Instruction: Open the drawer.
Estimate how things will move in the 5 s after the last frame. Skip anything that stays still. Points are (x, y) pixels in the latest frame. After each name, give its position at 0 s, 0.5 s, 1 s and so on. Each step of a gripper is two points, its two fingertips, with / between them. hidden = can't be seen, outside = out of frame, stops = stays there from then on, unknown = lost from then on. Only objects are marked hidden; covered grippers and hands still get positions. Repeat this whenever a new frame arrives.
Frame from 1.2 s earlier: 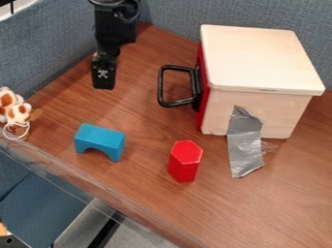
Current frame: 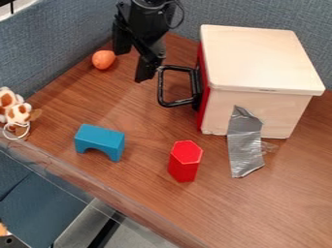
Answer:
red-fronted wooden drawer: (237, 85) (237, 85) (237, 85) (237, 85) (237, 85) (236, 85) (236, 85) (235, 85) (230, 84) (225, 84) (209, 84)
black robot gripper: (119, 54)/(139, 81) (126, 56)/(152, 81) (131, 59)/(161, 81) (134, 64)/(166, 82) (141, 69)/(175, 81) (145, 75)/(176, 84) (146, 83)/(170, 90) (147, 90)/(163, 96) (146, 92)/(156, 95) (141, 91)/(151, 94) (124, 89)/(134, 92)

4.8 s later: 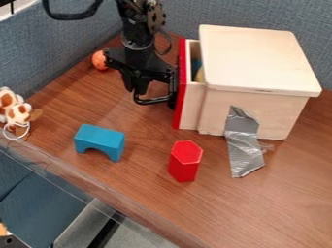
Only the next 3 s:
red-fronted wooden drawer: (215, 84) (201, 84) (188, 83) (179, 83) (172, 83) stops
black robot gripper: (130, 92)/(140, 95) (116, 89)/(126, 93) (103, 90)/(113, 94) (94, 91)/(104, 94) (87, 89)/(98, 92) (83, 80)/(107, 91) (80, 75)/(113, 90)

